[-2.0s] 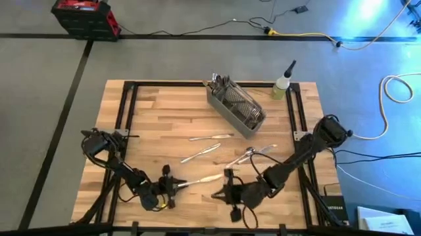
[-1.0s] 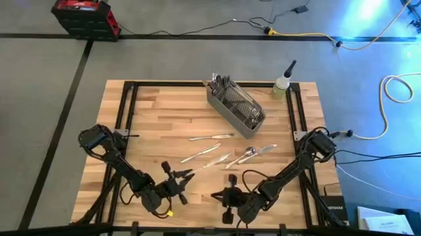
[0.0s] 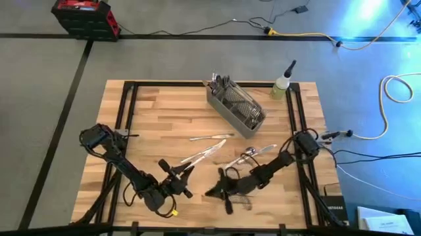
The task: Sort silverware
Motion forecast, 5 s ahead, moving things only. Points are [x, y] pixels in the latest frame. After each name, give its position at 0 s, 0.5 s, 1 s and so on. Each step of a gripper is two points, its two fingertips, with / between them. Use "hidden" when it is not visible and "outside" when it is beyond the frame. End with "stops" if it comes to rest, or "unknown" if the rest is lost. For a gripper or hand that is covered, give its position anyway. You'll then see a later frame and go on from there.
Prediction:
silver table knife: [205, 154] [206, 152] [207, 151] [208, 151] [209, 150] [208, 150] [211, 140] [217, 123] [223, 105] [228, 93] [225, 91]
right gripper: [205, 195]/[205, 193] [202, 179]/[203, 175] [200, 166]/[200, 160] [198, 161]/[200, 155] [197, 158]/[199, 154] [197, 157]/[199, 154] [203, 146]/[205, 143] [212, 129]/[214, 126] [222, 112]/[224, 110] [228, 96]/[230, 94] [227, 97]/[234, 92]

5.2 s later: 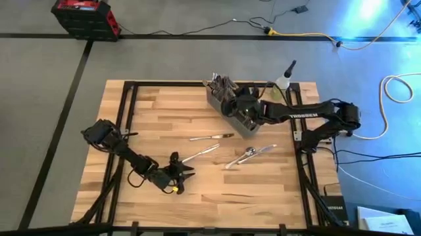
silver table knife: [201, 153] [201, 153] [201, 153] [200, 154] [200, 156] [200, 159] [201, 164] [203, 169] [203, 172] stops
left gripper: [194, 168]/[195, 174] [197, 168]/[198, 174] [198, 167]/[199, 172] [197, 167]/[198, 172] [196, 167]/[197, 172] [195, 167]/[197, 172] [195, 167]/[197, 172] [195, 167]/[197, 172] [195, 168]/[196, 175] [195, 170]/[196, 182] [192, 168]/[193, 182]
right gripper: [227, 97]/[236, 90] [211, 123]/[215, 116] [207, 151]/[207, 143] [207, 154]/[207, 147] [207, 156]/[208, 151] [207, 160]/[208, 156] [208, 166]/[209, 162] [208, 171]/[209, 168] [209, 175]/[210, 171] stops

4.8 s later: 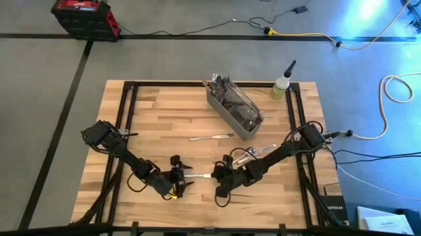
right gripper: [211, 177]/[211, 174] [211, 177]/[211, 174] [211, 177]/[211, 174] [211, 177]/[211, 174] [211, 177]/[211, 174] [210, 177]/[210, 173] [209, 177]/[209, 173] [208, 180]/[209, 176] [211, 200]/[211, 196] [213, 214]/[213, 210] [210, 208]/[210, 199]

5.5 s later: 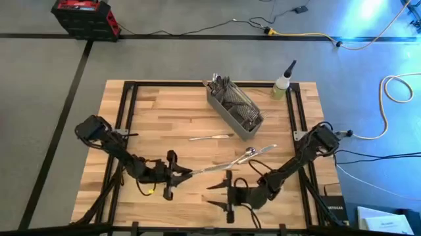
silver table knife: [209, 170] [207, 180] [206, 188] [205, 194] [206, 191] [207, 187] stops
left gripper: [193, 170]/[193, 175] [191, 178]/[191, 184] [190, 184]/[189, 190] [188, 188]/[188, 195] [190, 185]/[189, 192] [192, 183]/[191, 190] stops
right gripper: [207, 201]/[207, 188] [199, 193]/[200, 179] [198, 194]/[199, 179] [197, 194]/[198, 179] [197, 194]/[197, 178] [197, 192]/[196, 178] [196, 190]/[195, 180] [196, 188]/[195, 182] [194, 188]/[194, 182] [192, 189]/[192, 182] [191, 189]/[190, 182]

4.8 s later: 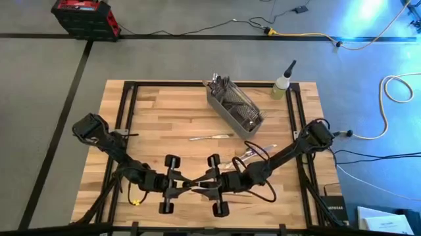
silver table knife: [207, 185] [207, 185] [207, 185] [207, 185] [207, 181] [209, 173] [210, 166] [199, 115] [210, 92] [220, 86] [224, 86]
left gripper: [193, 182]/[192, 189] [193, 182]/[192, 189] [193, 182]/[192, 189] [194, 178]/[192, 190] [192, 172]/[191, 187] [189, 166]/[189, 181] [186, 160]/[186, 174] [185, 142]/[187, 154] [185, 138]/[187, 150] stops
right gripper: [191, 190]/[191, 182] [189, 187]/[189, 182] [189, 187]/[189, 183] [189, 188]/[188, 184] [189, 181]/[189, 177] [189, 167]/[190, 163] [189, 154]/[191, 149] [191, 111]/[193, 108] [204, 94]/[207, 91] [214, 89]/[218, 87] [219, 89]/[225, 86]

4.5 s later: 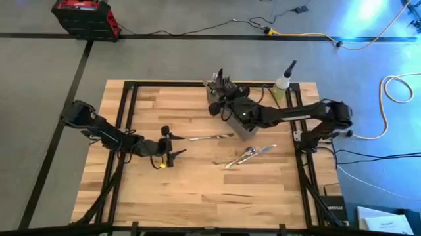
silver table knife: [212, 137] [212, 137] [212, 137] [212, 137] [212, 137] [212, 137] [212, 137] [209, 140] [197, 152] [196, 156] [194, 159]
left gripper: [185, 138]/[186, 150] [186, 139]/[187, 151] [186, 141]/[187, 152] [189, 137]/[190, 148] [198, 128]/[200, 139] [205, 134]/[207, 142] [206, 135]/[207, 141] [201, 140]/[201, 144] [187, 150]/[187, 153] [185, 153]/[185, 157] [184, 157]/[183, 160]
right gripper: [214, 89]/[218, 87] [219, 89]/[225, 86] [212, 94]/[224, 86] [207, 116]/[216, 109] [214, 144]/[216, 138] [214, 143]/[216, 138] [214, 142]/[216, 139] [206, 160]/[207, 157] [198, 157]/[199, 153] [199, 159]/[200, 155] [200, 162]/[200, 156]

